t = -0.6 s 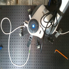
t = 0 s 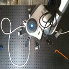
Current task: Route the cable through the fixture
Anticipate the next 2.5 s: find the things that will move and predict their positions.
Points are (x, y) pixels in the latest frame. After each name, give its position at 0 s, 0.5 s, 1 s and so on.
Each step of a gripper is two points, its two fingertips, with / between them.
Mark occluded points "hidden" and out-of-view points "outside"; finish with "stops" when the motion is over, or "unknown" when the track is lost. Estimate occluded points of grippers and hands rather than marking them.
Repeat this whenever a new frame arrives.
robot's right gripper: (33, 30)/(33, 30) (33, 30)/(32, 30) (33, 30)/(32, 29) (33, 29)/(32, 29) (32, 29)/(32, 28) (33, 28)/(32, 27)

